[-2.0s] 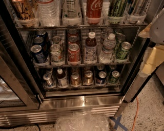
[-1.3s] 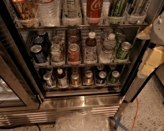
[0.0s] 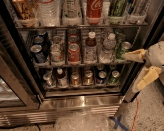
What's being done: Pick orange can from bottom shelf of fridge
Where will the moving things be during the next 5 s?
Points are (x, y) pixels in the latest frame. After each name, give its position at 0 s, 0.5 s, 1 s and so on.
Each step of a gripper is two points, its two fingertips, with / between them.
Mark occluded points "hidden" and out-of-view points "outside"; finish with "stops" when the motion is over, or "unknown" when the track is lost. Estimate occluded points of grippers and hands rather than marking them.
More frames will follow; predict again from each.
robot gripper: (122, 56)/(134, 92) (118, 59)/(133, 94) (116, 61)/(131, 96) (115, 75)/(126, 114) (115, 80)/(124, 120) (113, 84)/(118, 123) (109, 90)/(107, 128) (110, 90)/(104, 128) (111, 90)/(101, 127) (113, 91)/(95, 125) (113, 89)/(94, 122)

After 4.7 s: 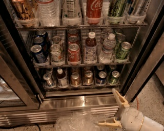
robot gripper: (113, 89)/(94, 123) (113, 89)/(93, 121) (113, 87)/(91, 116) (112, 85)/(89, 111) (113, 84)/(87, 109) (113, 82)/(85, 105) (113, 81)/(84, 103) (113, 82)/(85, 103) (113, 82)/(86, 101) (111, 83)/(84, 100) (110, 84)/(83, 100)

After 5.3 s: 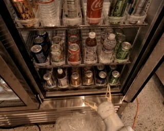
robot gripper: (109, 85)/(82, 99) (106, 84)/(80, 99) (103, 82)/(78, 98) (101, 81)/(76, 97) (99, 80)/(75, 94) (97, 79)/(74, 92) (96, 78)/(73, 91) (98, 78)/(74, 89) (98, 77)/(75, 88) (97, 76)/(76, 85) (95, 76)/(79, 83)

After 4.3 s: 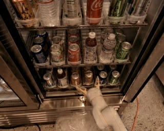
robot gripper: (98, 76)/(75, 86) (95, 76)/(78, 84) (93, 75)/(81, 81) (92, 75)/(83, 78) (93, 74)/(81, 78) (94, 73)/(80, 78) (95, 72)/(79, 78) (93, 72)/(81, 77) stops

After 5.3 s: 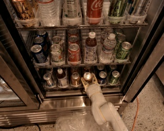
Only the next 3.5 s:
orange can: (88, 78) (87, 78) (87, 78) (86, 79) (84, 85) (82, 87) (82, 90) (83, 93)
orange can: (87, 70) (87, 70) (87, 70) (87, 70) (88, 77) stops
robot gripper: (93, 73)/(82, 78) (92, 73)/(81, 78) (91, 73)/(80, 79) (91, 75)/(80, 80) (89, 79)/(77, 86) (87, 80)/(76, 88) (86, 84)/(76, 92) (87, 86)/(76, 95)

